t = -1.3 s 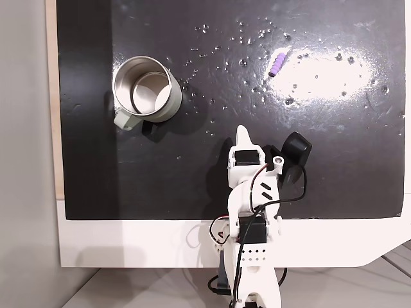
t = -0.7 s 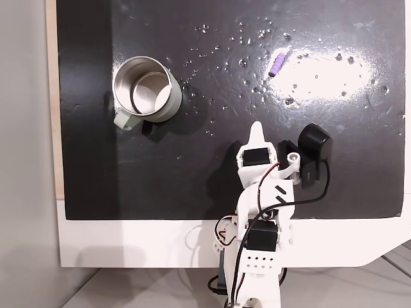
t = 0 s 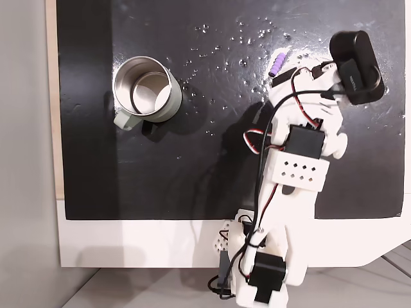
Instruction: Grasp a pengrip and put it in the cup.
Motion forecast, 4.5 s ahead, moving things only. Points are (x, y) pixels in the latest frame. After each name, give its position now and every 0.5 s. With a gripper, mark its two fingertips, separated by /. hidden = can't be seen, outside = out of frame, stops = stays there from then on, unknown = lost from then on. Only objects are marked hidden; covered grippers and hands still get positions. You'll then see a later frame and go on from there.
gripper: (294, 74)/(294, 73) (286, 69)/(286, 68) (278, 76)/(272, 71) (290, 64)/(281, 57) (283, 68)/(274, 61) (281, 69)/(281, 68) (276, 59)/(275, 58) (236, 61)/(235, 61) (176, 83)/(175, 83) (154, 99)/(154, 99)

